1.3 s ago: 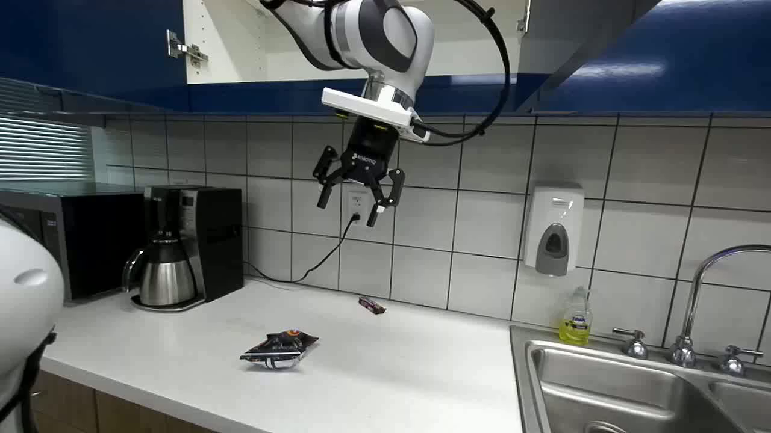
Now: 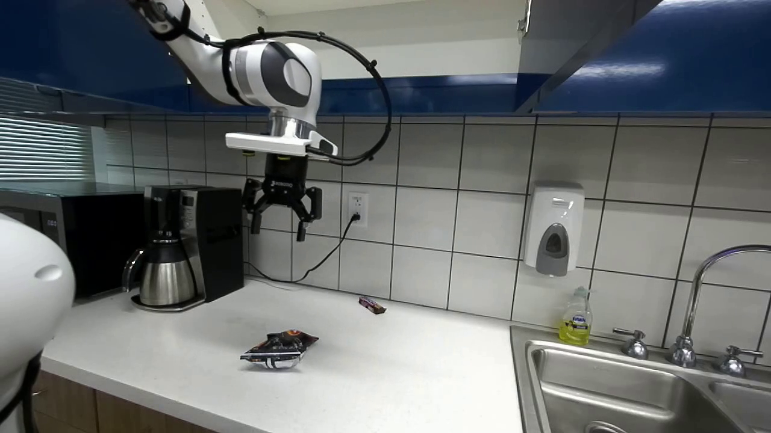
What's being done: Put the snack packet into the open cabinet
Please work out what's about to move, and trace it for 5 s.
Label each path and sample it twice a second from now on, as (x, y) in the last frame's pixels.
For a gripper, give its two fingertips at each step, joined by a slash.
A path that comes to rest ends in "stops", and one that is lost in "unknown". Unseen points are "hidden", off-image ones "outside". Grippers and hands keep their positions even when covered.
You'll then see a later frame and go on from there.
gripper: (300, 241)/(257, 235) (290, 253)/(247, 247) (297, 271)/(256, 265) (304, 291)/(265, 286) (305, 313)/(267, 308) (304, 325)/(265, 320) (299, 330)/(261, 325) (298, 332)/(261, 328) stops

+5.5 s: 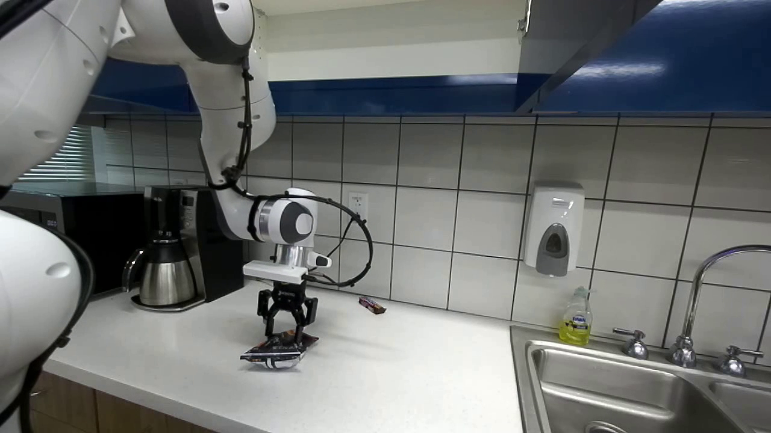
dark snack packet: (279, 349) (279, 347) (279, 345) (284, 341) (295, 328) (292, 323) (281, 327) (274, 310) (267, 269) (267, 204) (270, 149)
gripper: (298, 340)/(269, 335) (289, 343)/(279, 342) (286, 340)/(286, 340) (292, 334)/(292, 334) (304, 323)/(303, 323) (301, 317)/(301, 317) (291, 321)/(290, 321) (286, 307)/(286, 307) (281, 261)/(281, 261) (279, 203)/(278, 203) (282, 127)/(282, 127)

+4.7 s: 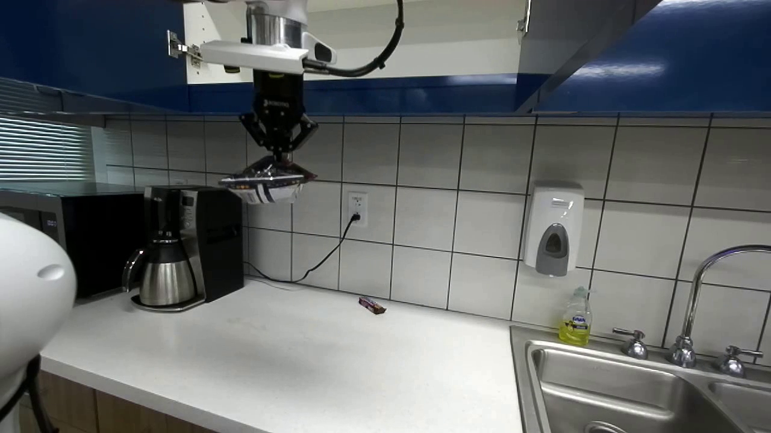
dark snack packet: (267, 180) (271, 133) (274, 86) (278, 42) (298, 40) (317, 38) (334, 51) (344, 59) (351, 66) (357, 70) (356, 75)
gripper: (282, 177)/(281, 176) (278, 106)/(278, 106) (276, 55)/(276, 55) (290, 34)/(290, 34) (309, 30)/(309, 30) (326, 30)/(325, 30) (341, 43)/(341, 43) (350, 51)/(350, 51) (356, 61)/(356, 60) (359, 65)/(358, 65) (371, 61)/(353, 59)

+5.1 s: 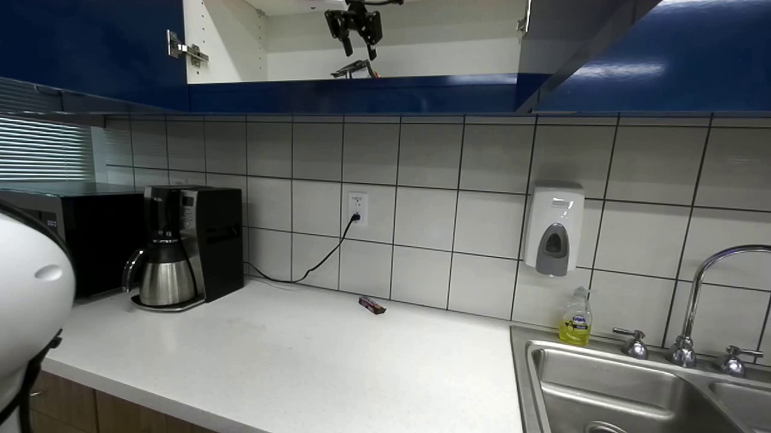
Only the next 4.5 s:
gripper: (373, 58)/(351, 56) (378, 53)/(349, 50) (369, 46)/(339, 42) (359, 39)/(327, 34) (336, 39)/(299, 36) (316, 63)/(275, 59) (313, 106)/(269, 102) (308, 147)/(259, 142) (305, 187)/(257, 182) (298, 212)/(250, 208)

